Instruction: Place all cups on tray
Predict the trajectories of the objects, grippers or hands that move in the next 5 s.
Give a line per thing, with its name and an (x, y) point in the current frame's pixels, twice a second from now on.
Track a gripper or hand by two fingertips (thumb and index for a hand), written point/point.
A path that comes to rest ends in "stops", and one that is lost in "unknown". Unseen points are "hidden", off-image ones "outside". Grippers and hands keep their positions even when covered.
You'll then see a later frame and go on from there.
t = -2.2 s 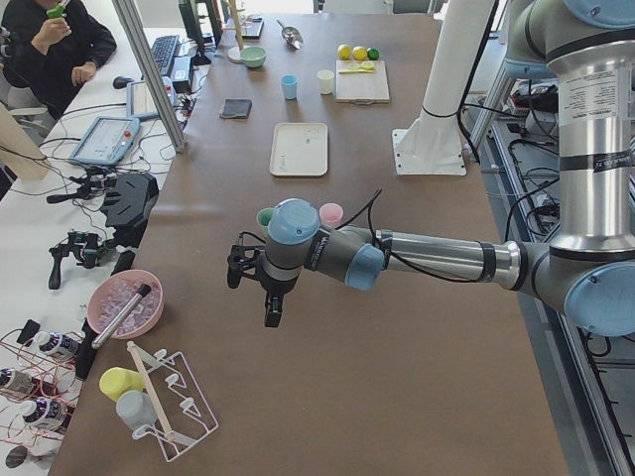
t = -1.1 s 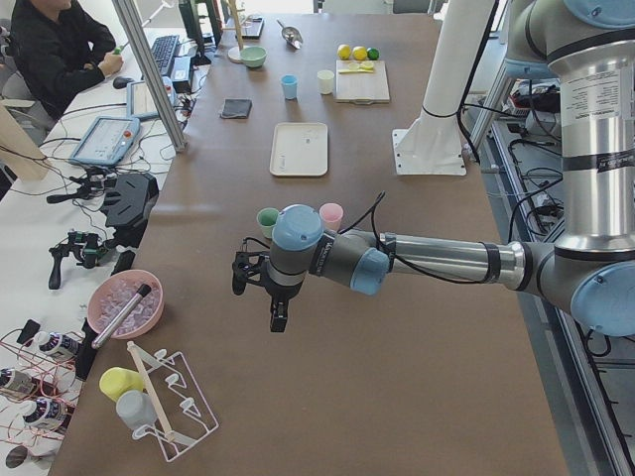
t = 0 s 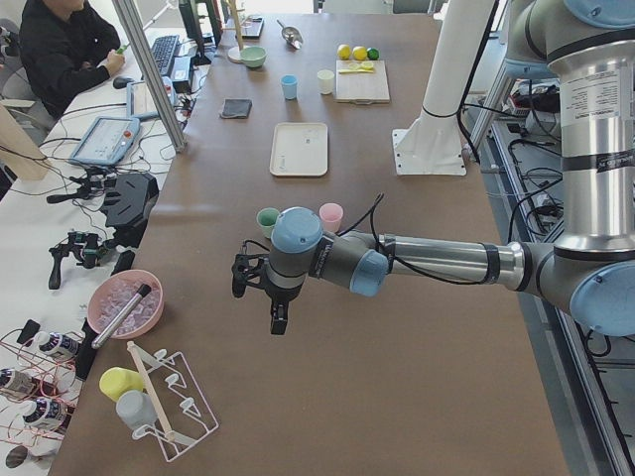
robot's left gripper: (275, 329)/(277, 294) (275, 327)/(276, 293) (274, 327)/(277, 292) (274, 326)/(277, 292) (275, 327)/(277, 292) (272, 323)/(275, 289) (259, 301)/(266, 269) (250, 282)/(259, 252) (255, 270)/(261, 239) stops
robot's right gripper: (321, 7)/(323, 1) (321, 7)/(323, 1) (321, 7)/(324, 1) (321, 7)/(323, 1) (321, 7)/(323, 1) (320, 7)/(322, 1) (315, 9)/(317, 3) (307, 20)/(309, 14) (309, 44)/(311, 37) (319, 66)/(320, 58) (324, 74)/(325, 66)

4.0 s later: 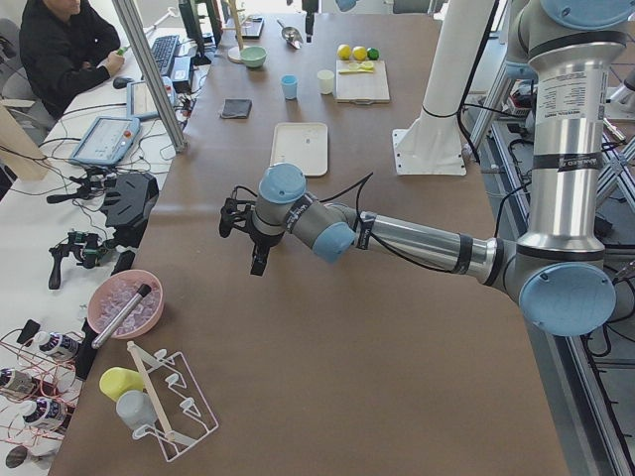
cream cup: (325, 81) (325, 81) (325, 81) (325, 81) (325, 81) (317, 81) (313, 90) (313, 109) (311, 116) (308, 119) (307, 124)
robot's left gripper: (255, 269)/(261, 239) (257, 270)/(263, 239) (259, 271)/(264, 240) (259, 270)/(265, 239) (262, 268)/(267, 237) (264, 254)/(269, 224) (287, 226)/(289, 199) (302, 215)/(303, 190) (307, 216)/(309, 191) (316, 217)/(318, 194) (323, 223)/(325, 201)
robot's right gripper: (310, 46)/(312, 39) (319, 67)/(321, 59) (324, 75)/(325, 66) (324, 77)/(325, 71) (324, 74)/(324, 74) (317, 70)/(317, 70) (314, 84)/(314, 83) (316, 103)/(316, 102) (312, 112)/(312, 111) (310, 114)/(310, 114) (308, 119)/(308, 118)

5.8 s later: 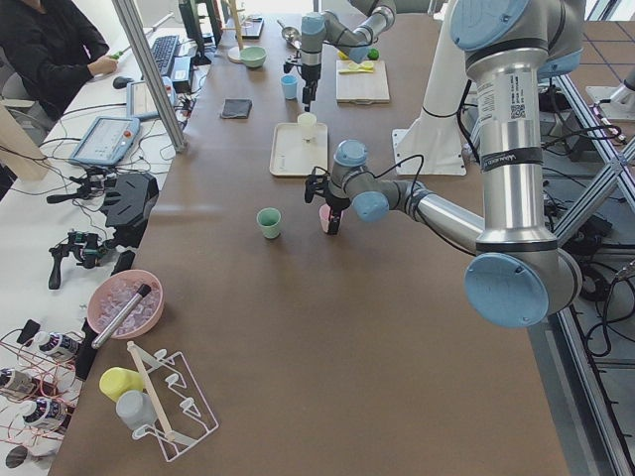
pink cup: (330, 218) (330, 218) (331, 212) (329, 202) (317, 178) (316, 158) (315, 146) (316, 147) (319, 149) stops
green-handled reacher stick: (140, 36) (137, 40) (133, 43) stops
black computer mouse: (123, 82) (123, 82) (122, 82) (117, 84) (100, 91) (100, 95) stops
hand on the left: (109, 58)/(117, 61) (103, 61)/(111, 66) (112, 74)/(122, 73) (116, 87)/(127, 81) (99, 94)/(105, 88) (97, 98)/(105, 93) stops
robot's left gripper: (330, 234)/(333, 212) (328, 233)/(332, 215) (330, 227)/(331, 221) (328, 213)/(328, 213) (314, 178)/(314, 177) (314, 156)/(314, 156) (315, 154)/(315, 153) (316, 154)/(316, 153) (321, 159)/(321, 158) stops
robot's right gripper: (307, 109)/(313, 99) (306, 98)/(312, 88) (299, 82)/(304, 73) (292, 64)/(295, 54) (290, 61)/(291, 50) (282, 71)/(283, 60) (286, 78)/(286, 68) (291, 85)/(292, 74) (292, 85)/(292, 74) (291, 86)/(292, 76) (291, 84)/(291, 83)

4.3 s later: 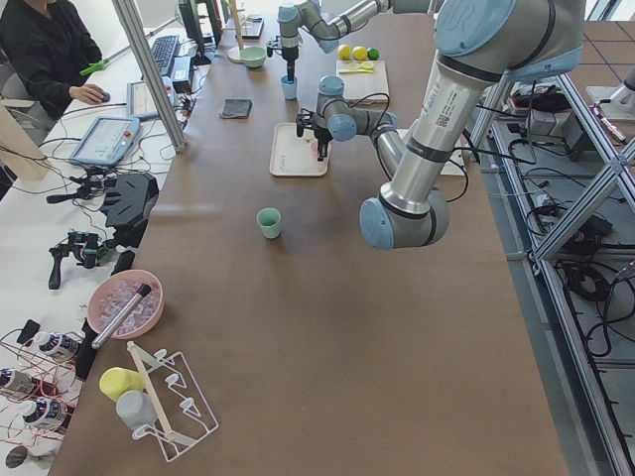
blue cup: (289, 86) (286, 85) (283, 83) (280, 86) (276, 93) (281, 110) (285, 122) stops
hand on the right: outside outside outside (132, 38)/(140, 36) (155, 42)/(165, 41) (125, 19)/(131, 17) (100, 4)/(101, 0) (95, 6)/(92, 1) stops
robot's left gripper: (320, 161)/(320, 160) (317, 161)/(317, 160) (314, 161)/(314, 154) (300, 160)/(301, 141) (284, 175)/(289, 155) (272, 190)/(279, 170) (261, 203)/(269, 182) (254, 223)/(264, 202) (251, 239)/(260, 218) (255, 241)/(264, 220) (264, 235)/(268, 224)
robot's right gripper: (292, 85)/(292, 75) (291, 86)/(291, 80) (287, 83)/(287, 82) (281, 78)/(281, 77) (278, 90)/(278, 89) (282, 113)/(282, 112) (288, 122)/(289, 120) (284, 124)/(288, 116) (275, 113)/(281, 103) (271, 100)/(278, 90) (272, 83)/(278, 74)

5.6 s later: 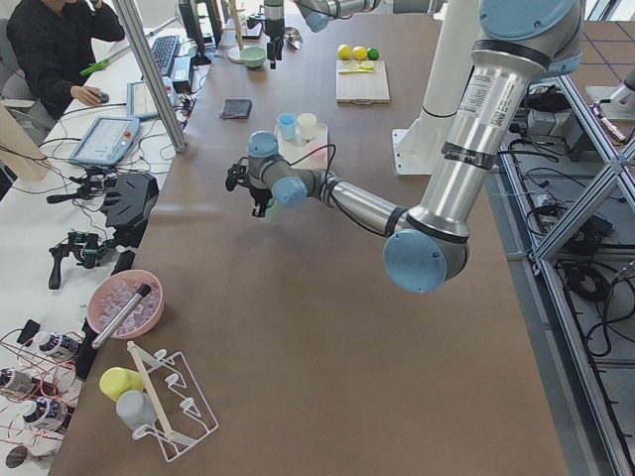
green cup: (266, 208) (276, 180) (286, 151) (287, 149) (286, 154) (286, 154) (286, 154) hidden (286, 154) stops
robot's left gripper: (262, 213)/(262, 212) (269, 169)/(269, 168) (287, 153)/(287, 152) (285, 160)/(285, 160) (284, 159)/(285, 152) (272, 156)/(277, 137) (244, 194)/(250, 172) (233, 268)/(241, 241) (236, 322)/(242, 287) (250, 338)/(253, 302) (252, 341)/(255, 305)
robot's right gripper: (274, 68)/(279, 59) (280, 53)/(283, 45) (285, 45)/(286, 36) (286, 41)/(287, 32) (288, 39)/(289, 30) (295, 31)/(296, 22) (307, 17)/(308, 9) (315, 8)/outside (315, 3)/outside outside outside

